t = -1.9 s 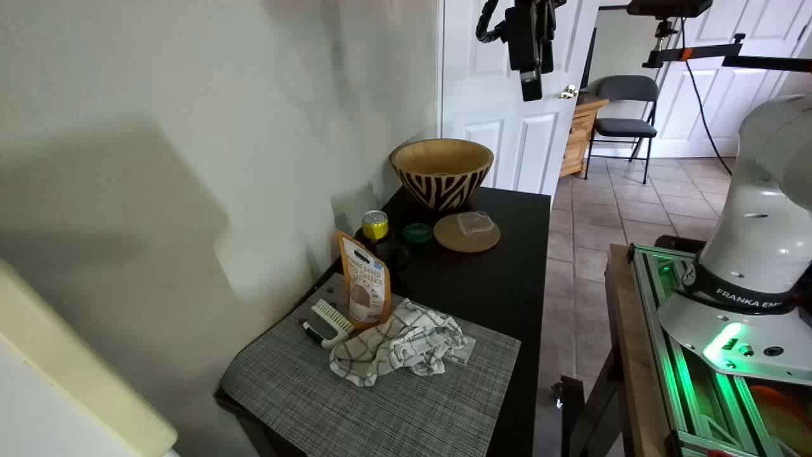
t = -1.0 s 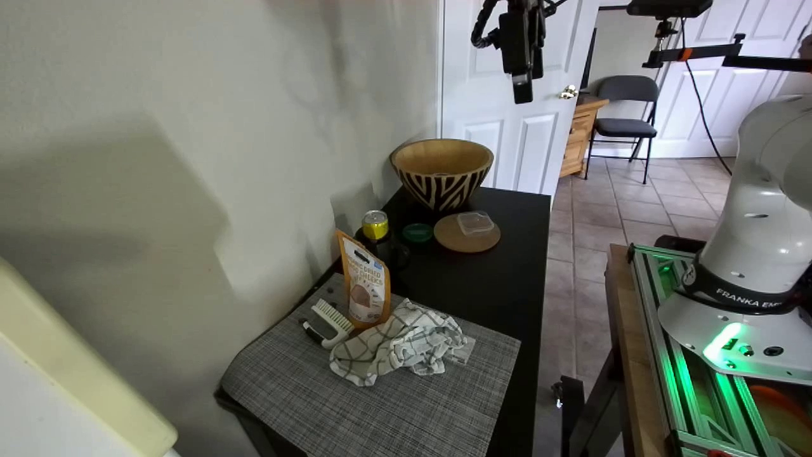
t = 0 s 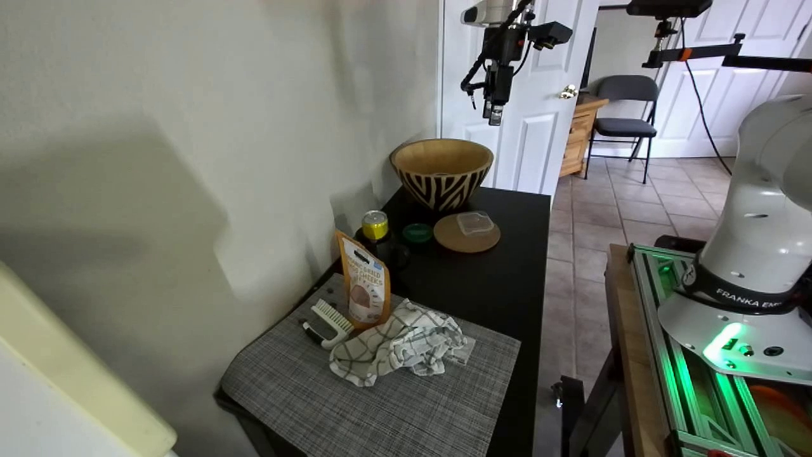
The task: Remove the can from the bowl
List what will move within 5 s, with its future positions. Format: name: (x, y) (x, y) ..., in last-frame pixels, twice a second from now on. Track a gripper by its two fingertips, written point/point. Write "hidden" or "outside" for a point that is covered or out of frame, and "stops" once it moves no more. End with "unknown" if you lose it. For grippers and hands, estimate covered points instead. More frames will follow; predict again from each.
gripper: (488, 119)/(495, 126) (484, 116)/(488, 125) (481, 128)/(483, 138) (468, 134)/(471, 144) (457, 138)/(460, 147) (444, 157)/(447, 168) (463, 162)/(464, 173) (454, 161)/(454, 172) (451, 174)/(453, 182) (449, 178)/(451, 186) (444, 182)/(446, 188)

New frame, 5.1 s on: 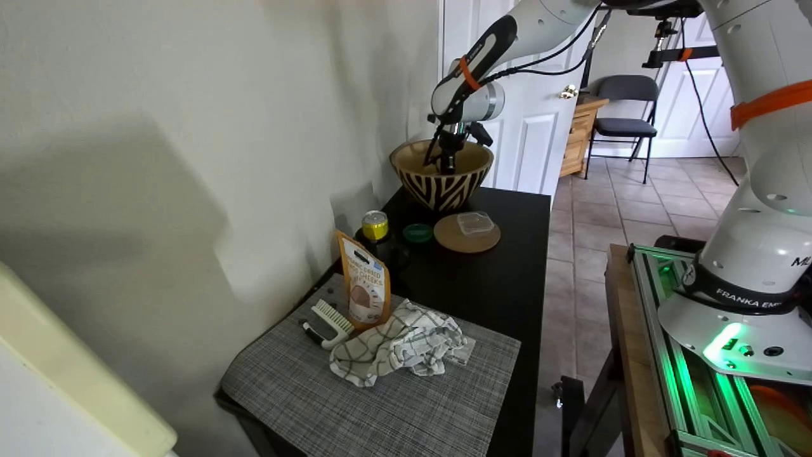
open can with yellow label: hidden hidden (458, 147) (456, 126) (439, 115) (433, 148) (437, 175) (442, 202) (447, 228) (439, 232) (432, 236)
gripper: (444, 184)/(444, 187) (445, 182)/(445, 184) (456, 154)/(457, 156) (462, 120)/(462, 122) (441, 101)/(443, 104) (441, 139)/(444, 141) (459, 171)/(462, 173) (459, 186)/(461, 189) (453, 222)/(455, 224) (449, 238)/(450, 240) (436, 234)/(437, 237)

